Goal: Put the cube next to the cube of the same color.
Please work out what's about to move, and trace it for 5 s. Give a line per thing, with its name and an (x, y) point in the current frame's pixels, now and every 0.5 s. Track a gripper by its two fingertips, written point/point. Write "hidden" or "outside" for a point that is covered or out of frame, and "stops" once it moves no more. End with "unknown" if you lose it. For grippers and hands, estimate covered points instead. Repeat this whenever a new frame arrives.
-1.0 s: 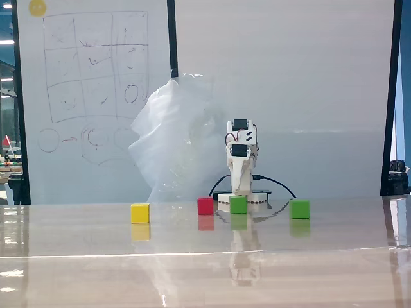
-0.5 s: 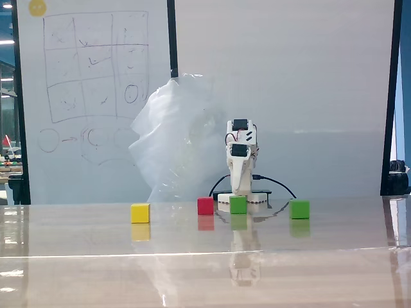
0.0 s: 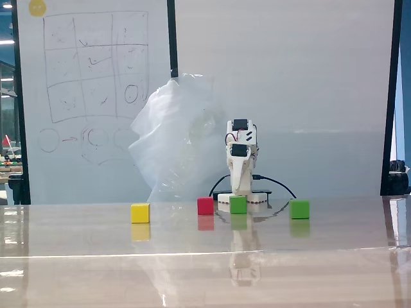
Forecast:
green cube: (238, 205) (238, 205) (238, 205) (238, 205) (238, 205) (238, 205) (238, 205) (238, 205) (238, 205) (238, 196) (237, 175)
white robot gripper: (236, 193)/(237, 194) (236, 193)/(237, 194) (236, 193)/(237, 194) (236, 193)/(237, 194) (236, 190)/(237, 192) (234, 161)/(236, 163) (234, 166)/(236, 168) (236, 180)/(236, 184) (237, 195)/(237, 199) (238, 197)/(237, 199) (238, 178)/(237, 179)

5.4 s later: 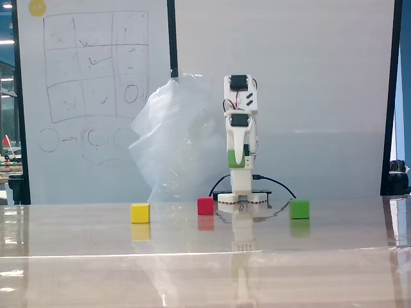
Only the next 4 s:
green cube: (236, 158) (262, 159) (273, 175) (276, 192) (278, 201) (281, 208) stops
white robot gripper: (238, 163)/(237, 163) (265, 163)/(260, 163) (277, 181)/(272, 180) (279, 199)/(274, 198) (284, 207)/(277, 206) (289, 204)/(278, 207) (275, 200)/(266, 203) (256, 197)/(252, 199) (236, 193)/(237, 195)

